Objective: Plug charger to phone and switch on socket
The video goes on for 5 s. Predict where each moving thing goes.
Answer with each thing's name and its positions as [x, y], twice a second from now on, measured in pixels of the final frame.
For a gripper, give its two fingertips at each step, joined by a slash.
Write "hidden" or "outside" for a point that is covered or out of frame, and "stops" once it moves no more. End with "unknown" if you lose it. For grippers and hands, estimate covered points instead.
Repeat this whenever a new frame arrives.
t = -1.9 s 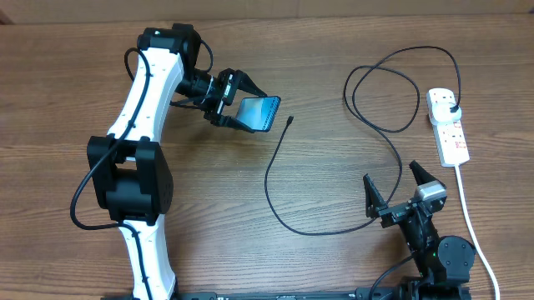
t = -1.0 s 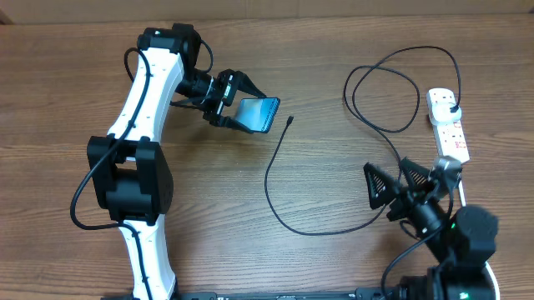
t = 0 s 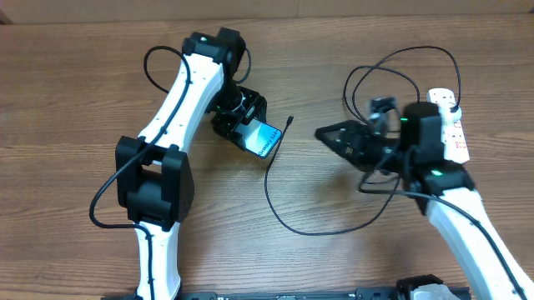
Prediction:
blue-screen Galaxy phone: [258, 137] [261, 137] [265, 140] [268, 142] [268, 142] [264, 147] [297, 135] [358, 100] [355, 58] [342, 49] [332, 50]
robot's left gripper: [246, 145]/[260, 124] [252, 147]/[265, 125] [260, 149]/[273, 127] [265, 152]/[279, 131] [265, 153]/[279, 131] [268, 150]/[279, 132] [272, 144]/[292, 120] [307, 84]/[317, 69] [320, 59]/[327, 41] [321, 47]/[326, 32] [330, 47]/[334, 38]
robot's right gripper: [316, 134]/[331, 144] [281, 136]/[294, 148] [279, 134]/[289, 145] [277, 140]/[282, 146] [275, 142]/[278, 146] [275, 146]/[276, 146] [306, 141]/[306, 141] [370, 107]/[370, 107] [366, 66]/[366, 66] [333, 62]/[333, 62] [330, 63]/[330, 63]

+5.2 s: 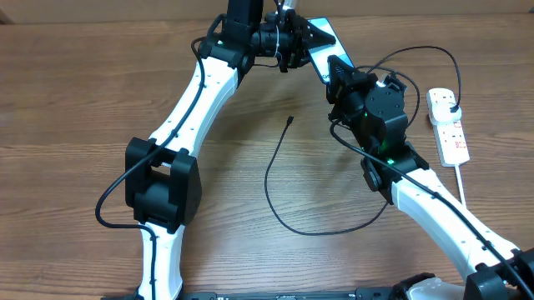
blue-screen Galaxy phone: [328, 50] [327, 49] [317, 58] [283, 77] [243, 88] [245, 89] [247, 86] [247, 86] [246, 89] [243, 96] [232, 87]
robot's left gripper: [331, 46]/[334, 39] [331, 43]/[332, 42] [326, 52]/[327, 51] [275, 71]/[276, 70] [248, 85]/[249, 85] [251, 85]/[251, 84] [252, 82]/[252, 81] [251, 82]/[252, 82] [252, 82]/[252, 82] [250, 91]/[250, 91] [244, 99]/[244, 99]
robot's right gripper: [330, 63]/[330, 63] [330, 61]/[330, 61] [324, 61]/[321, 73] [335, 76]/[336, 102] [338, 131]/[353, 154] [338, 146]/[355, 168] [338, 146]/[355, 168] [338, 146]/[356, 168] [338, 146]/[356, 168] [335, 150]/[352, 168] [331, 162]/[347, 176]

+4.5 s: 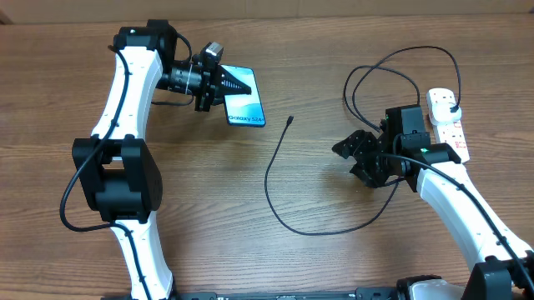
blue-screen Galaxy phone: [243, 96] [232, 87] [222, 79] [214, 74] [214, 76] [214, 77] [215, 77] [216, 77] [215, 79] [214, 79] [219, 79]
robot's left gripper: [250, 91]/[250, 91] [244, 99]/[244, 99] [233, 86]/[233, 85] [222, 67]/[222, 67] [220, 70]/[220, 70] [222, 71]/[222, 71] [222, 71]/[222, 71] [222, 71]/[222, 71] [220, 73]/[221, 73] [219, 76]/[219, 76] [227, 73]/[227, 72]
robot's right gripper: [335, 150]/[352, 168] [331, 162]/[347, 176] [326, 146]/[342, 157] [302, 113]/[317, 121] [291, 115]/[303, 122] [283, 121]/[293, 127] [282, 123]/[291, 129] [284, 126]/[286, 127] [284, 126]/[284, 127] [292, 102]/[292, 102] [297, 131]/[297, 131]

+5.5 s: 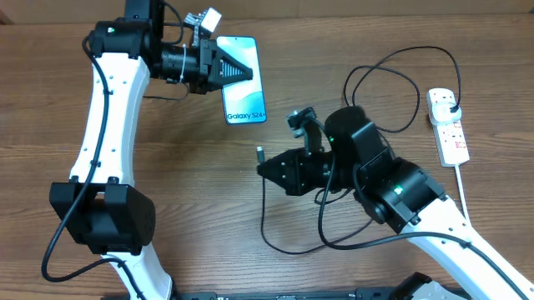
blue-screen Galaxy phone: [241, 80] [245, 67] [246, 69] [250, 72] [254, 77] [251, 78] [249, 78] [248, 77] [245, 74] [244, 73] [250, 75]
black charger cable plug: [260, 155] [255, 139] [254, 132] [253, 130] [254, 130] [256, 131] stops
robot's left gripper: [250, 72]/[250, 72] [256, 59]/[256, 59] [256, 62]/[256, 62] [260, 64]/[260, 64] [263, 71]/[263, 71] [261, 70]/[261, 70] [259, 72]/[259, 72] [260, 70]/[260, 70] [261, 69]/[261, 69] [254, 65]/[254, 65] [261, 68]/[261, 68]
robot's right gripper: [261, 169]/[261, 169] [254, 155]/[254, 155] [253, 148]/[253, 148] [253, 145]/[253, 145] [254, 145]/[254, 145] [257, 148]/[257, 148] stops

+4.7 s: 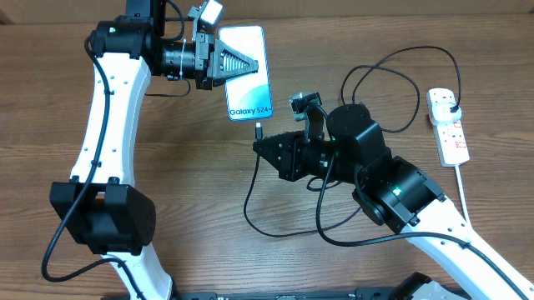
robot's left gripper: [255, 66]/[255, 65] [262, 69]/[262, 69] [265, 71]/[266, 71] stops

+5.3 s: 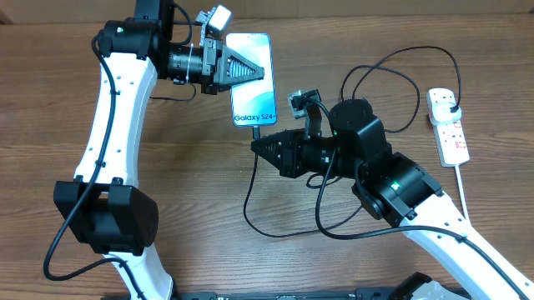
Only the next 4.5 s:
blue-screen Galaxy phone: [251, 79] [251, 87] [239, 102] [237, 118] [230, 122] [229, 130] [229, 132] [229, 134] [229, 136] [233, 136]
black charger cable plug: [256, 132] [255, 137] [239, 146] [238, 154] [231, 155] [230, 162] [231, 164] [231, 166] [231, 168] [234, 170]
robot's left gripper: [262, 73]/[262, 73] [260, 81]/[260, 80] [245, 100]/[245, 100] [244, 116]/[244, 116] [234, 116]/[234, 116] [233, 126]/[234, 126] [234, 129]/[235, 128] [229, 134]/[238, 130] [226, 135]/[236, 132] [221, 136]/[239, 131]
robot's right gripper: [256, 144]/[256, 144] [262, 144]/[268, 143] [277, 157]/[289, 157] [280, 162]/[294, 163] [280, 164]/[294, 165] stops

